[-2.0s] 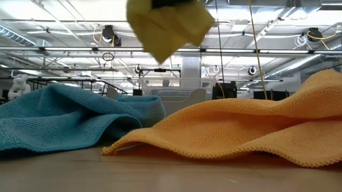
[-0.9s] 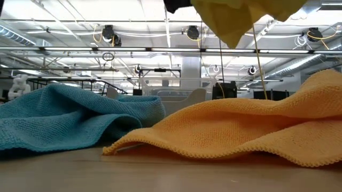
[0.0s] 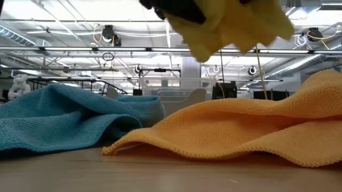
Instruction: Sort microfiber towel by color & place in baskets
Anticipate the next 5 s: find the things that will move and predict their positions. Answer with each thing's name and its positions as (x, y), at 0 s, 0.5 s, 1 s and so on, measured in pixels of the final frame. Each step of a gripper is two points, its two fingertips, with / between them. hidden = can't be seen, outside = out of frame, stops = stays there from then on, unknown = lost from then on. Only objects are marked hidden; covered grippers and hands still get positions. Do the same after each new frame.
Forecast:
yellow microfiber towel: (231, 19) (213, 26) (209, 27) (205, 20) (200, 14) (207, 11) (214, 7) (217, 4) (219, 3) (223, 6) (226, 6)
robot's left gripper: (203, 20)/(203, 20) (193, 25)/(193, 25) (193, 27)/(193, 27) (194, 16)/(195, 16) (194, 2)/(194, 2) (202, 5)/(202, 5) (202, 9)/(202, 8) outside outside outside outside
robot's right gripper: (243, 7)/(239, 9) outside outside/(220, 0) (200, 36)/(210, 33) (214, 15)/(215, 15) outside outside outside outside outside outside

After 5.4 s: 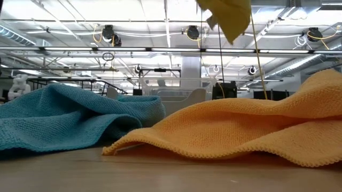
yellow microfiber towel: (229, 6) (218, 6) (208, 6) (200, 8) (191, 11) (195, 13) (208, 12) (193, 21) (182, 47) (188, 75) (185, 84)
robot's left gripper: outside outside outside outside outside outside outside (165, 5)/(162, 2) (158, 24)/(157, 28) (168, 35)/(167, 34) (169, 44)/(166, 43)
robot's right gripper: outside outside outside outside outside (196, 8)/(196, 8) (209, 10)/(209, 10) (197, 27)/(197, 26) (184, 47)/(185, 47) (189, 76)/(189, 76) (187, 87)/(188, 87)

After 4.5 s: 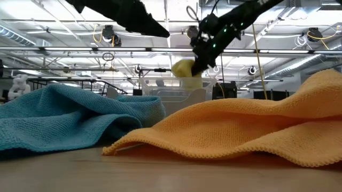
yellow microfiber towel: (188, 75) (185, 84) (180, 93) (182, 93) (183, 93) (183, 93) (182, 96) (181, 98) stops
robot's left gripper: (168, 35)/(167, 34) (169, 44)/(166, 43) (169, 43)/(167, 42) (168, 43)/(167, 43) (168, 43)/(168, 43) (171, 36)/(171, 36) (167, 43)/(166, 43) (163, 49)/(163, 49) stops
robot's right gripper: (189, 76)/(189, 76) (187, 87)/(188, 87) (186, 82)/(190, 82) (209, 52)/(211, 54) (230, 74)/(232, 74) (196, 55)/(197, 56) (188, 88)/(188, 88) (188, 86)/(188, 86) (183, 86)/(183, 86) (183, 87)/(183, 87) (205, 51)/(205, 51)

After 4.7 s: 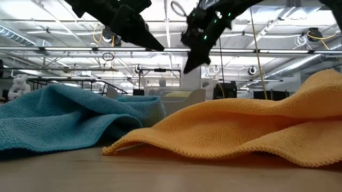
orange microfiber towel with tag: hidden hidden hidden hidden hidden hidden hidden hidden hidden (225, 28) (217, 23)
robot's left gripper: (163, 49)/(163, 49) (163, 50)/(162, 50) (166, 44)/(165, 43) (170, 45)/(169, 45) (170, 51)/(170, 50) (170, 47)/(169, 46) (170, 47)/(169, 46) (184, 28)/(184, 27) (196, 15)/(196, 12) outside outside
robot's right gripper: (185, 70)/(185, 70) (226, 53)/(226, 53) (253, 88)/(253, 88) (247, 103)/(252, 100) (246, 117)/(253, 111) (249, 130)/(256, 127) (254, 128)/(254, 128) (246, 75)/(246, 76) outside outside outside

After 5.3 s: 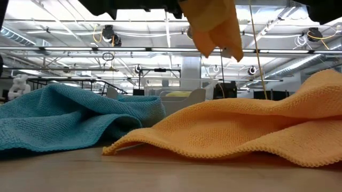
orange microfiber towel with tag: (213, 20) (204, 20) (196, 17) (192, 22) (192, 22) (193, 20) (192, 22) (189, 30) (182, 41) (181, 34) (199, 34)
robot's left gripper: outside outside outside (197, 1)/(197, 0) (197, 2)/(197, 1) outside outside (189, 11)/outside (170, 24)/(170, 21) outside (190, 18)/(193, 8)
robot's right gripper: outside outside/(212, 0) (238, 14)/(234, 17) outside outside outside outside outside outside outside outside

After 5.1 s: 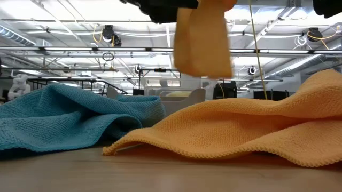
orange microfiber towel with tag: (203, 35) (201, 24) (206, 9) (213, 15) (212, 11) (209, 6) (211, 9) (214, 9) (229, 6) (255, 2) (271, 0)
robot's left gripper: (195, 16)/(198, 4) outside outside outside outside outside outside outside outside outside outside

